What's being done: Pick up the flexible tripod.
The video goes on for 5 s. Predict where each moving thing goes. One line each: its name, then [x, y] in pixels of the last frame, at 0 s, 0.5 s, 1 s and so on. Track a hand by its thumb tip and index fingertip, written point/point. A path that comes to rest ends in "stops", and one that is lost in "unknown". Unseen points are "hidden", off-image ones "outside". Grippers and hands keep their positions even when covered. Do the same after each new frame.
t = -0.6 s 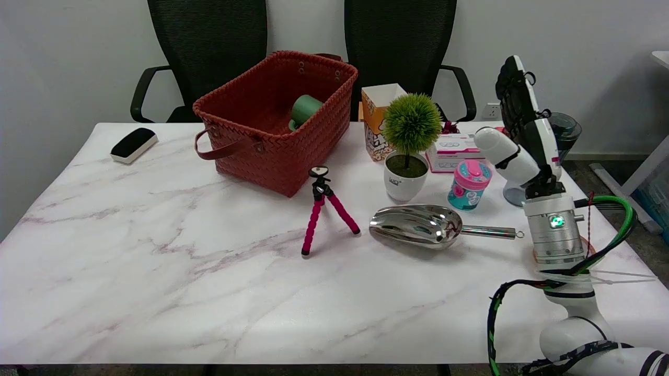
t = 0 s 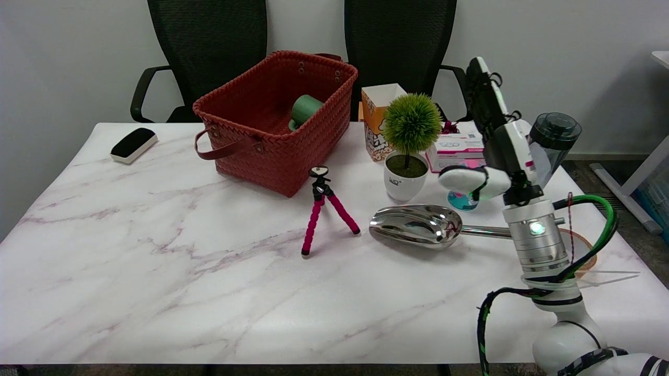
white five-fingered robot hand: [442, 178]/[478, 60] [379, 192]/[424, 79] [316, 207]/[369, 99] [296, 215]/[349, 115] [292, 223]/[343, 129] [295, 226]/[344, 135] [299, 227]/[345, 140] [293, 229]/[336, 147] [288, 229]/[330, 149] stops

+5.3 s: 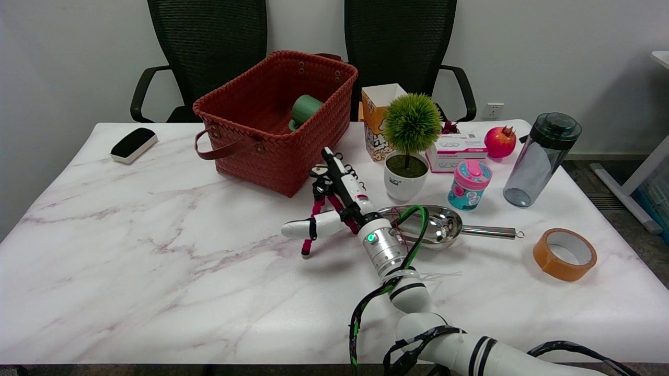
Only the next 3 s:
pink and black flexible tripod: [327, 207] [330, 212] [332, 212] [334, 209] [326, 178] [316, 140] [309, 118]
white five-fingered robot hand: [283, 230]/[325, 149] [284, 229]/[309, 175] [288, 220]/[314, 194] [293, 216]/[319, 196] [287, 181]/[310, 166] [278, 138]/[299, 130] [273, 113]/[292, 108]

